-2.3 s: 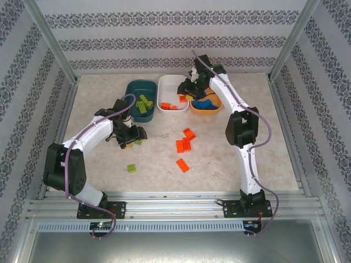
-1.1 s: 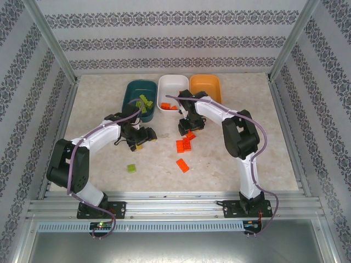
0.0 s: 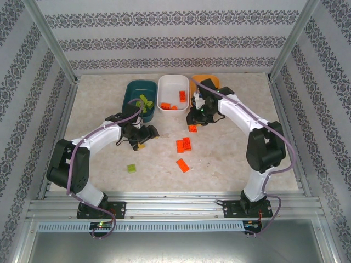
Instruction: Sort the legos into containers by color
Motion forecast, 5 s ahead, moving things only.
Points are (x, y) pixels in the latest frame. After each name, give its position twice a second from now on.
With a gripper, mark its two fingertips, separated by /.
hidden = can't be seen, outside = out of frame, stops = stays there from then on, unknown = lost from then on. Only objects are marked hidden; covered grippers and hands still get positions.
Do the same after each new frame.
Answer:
orange lego brick: (192, 126) (186, 96) (175, 90) (167, 92) (169, 97) (172, 97) stops
orange lego brick: (186, 144) (186, 144) (186, 144) (186, 144) (186, 144) (186, 144) (186, 144) (188, 144) (191, 143) (193, 139) (189, 105)
robot's left gripper: (145, 145)/(157, 138) (144, 146)/(157, 138) (137, 149)/(152, 140) (133, 148)/(148, 139) (133, 147)/(149, 138) (138, 142)/(152, 132) (149, 143)/(164, 134) (147, 146)/(161, 137) stops
robot's right gripper: (190, 124)/(194, 125) (185, 93)/(188, 97) (172, 86)/(175, 89) (166, 87)/(169, 91) (166, 87)/(171, 93) (177, 93)/(185, 97) (183, 143)/(192, 145) (184, 145)/(193, 145) (188, 143)/(193, 144) (190, 141)/(195, 141) (186, 104)/(189, 107)

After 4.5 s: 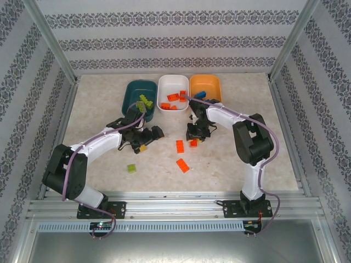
orange lego brick: (193, 141) (189, 107) (182, 99) (174, 93) (167, 86) (166, 87) stops
robot's left gripper: (147, 147)/(162, 138) (147, 147)/(162, 137) (144, 149)/(158, 140) (139, 154)/(154, 144) (135, 157)/(149, 147) (133, 158)/(147, 147) (135, 156)/(149, 145) (135, 153)/(149, 142) (138, 152)/(151, 140) (135, 161)/(147, 147) (135, 158)/(147, 145)
robot's right gripper: (190, 141)/(195, 141) (186, 107)/(190, 109) (178, 77)/(180, 81) (177, 76)/(178, 79) (168, 82)/(169, 85) (166, 83)/(170, 90) (164, 76)/(171, 84) (178, 114)/(189, 117) (183, 153)/(195, 152) (180, 158)/(191, 155) (177, 150)/(186, 148)

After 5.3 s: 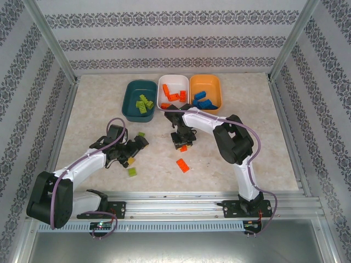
orange lego brick: (183, 146) (182, 121) (177, 89) (177, 78) (177, 84) (177, 87) stops
robot's left gripper: (134, 159)/(146, 146) (134, 157)/(146, 144) (131, 153)/(143, 140) (128, 152)/(141, 140) (127, 148)/(140, 136) (127, 149)/(140, 137) (130, 146)/(143, 134) (129, 150)/(142, 137) (127, 156)/(140, 143) (126, 157)/(139, 144) (123, 162)/(136, 149)
robot's right gripper: (181, 148)/(186, 147) (179, 122)/(183, 123) (175, 77)/(178, 80) (176, 78)/(178, 83) (175, 75)/(178, 83) (179, 71)/(184, 78) (185, 110)/(194, 114) (181, 156)/(193, 152) (180, 169)/(190, 163) (181, 172)/(189, 167) (182, 169)/(188, 166)

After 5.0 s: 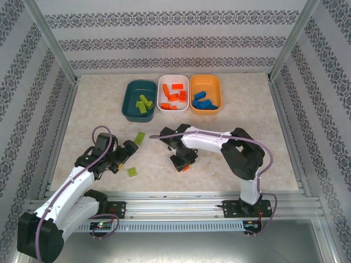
orange lego brick: (184, 165) (182, 111) (174, 82) (174, 83) (174, 87) (174, 89) stops
long green lego brick: (139, 139) (139, 139) (139, 139) (139, 139) (139, 139) (139, 139) (139, 139) (139, 139) (139, 136) (141, 125) (143, 115)
robot's left gripper: (123, 162)/(136, 149) (123, 161)/(136, 148) (121, 158)/(136, 146) (117, 156)/(134, 146) (117, 155)/(134, 145) (118, 150)/(137, 144) (126, 138)/(143, 138) (132, 139)/(145, 141) (135, 140)/(144, 142) (137, 142)/(143, 142) (142, 130)/(148, 129)
robot's right gripper: (182, 169)/(188, 166) (178, 114)/(183, 116) (171, 77)/(174, 82) (169, 82)/(172, 87) (168, 79)/(173, 88) (167, 67)/(174, 76) (186, 109)/(194, 116) (192, 123)/(200, 129) (193, 125)/(202, 131) stops

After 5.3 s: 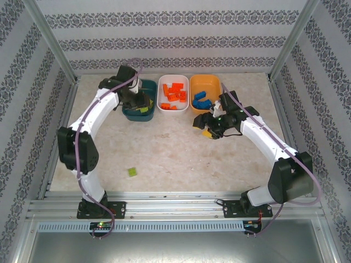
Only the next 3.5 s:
small square green lego: (132, 172) (132, 172) (132, 172) (132, 172) (140, 134) (144, 118) (147, 109) (149, 104)
robot's left gripper: (141, 108)/(148, 106) (129, 114)/(142, 111) (124, 173)/(139, 169) (129, 174)/(140, 170) (137, 149)/(142, 147) (138, 96)/(143, 94) (127, 100)/(139, 97) (103, 127)/(122, 125)
robot's right gripper: (193, 127)/(202, 133) (194, 130)/(203, 137) (188, 136)/(197, 142) (187, 138)/(197, 143) (205, 129)/(214, 135) (228, 128)/(240, 130) (230, 122)/(242, 122) (224, 120)/(241, 119)

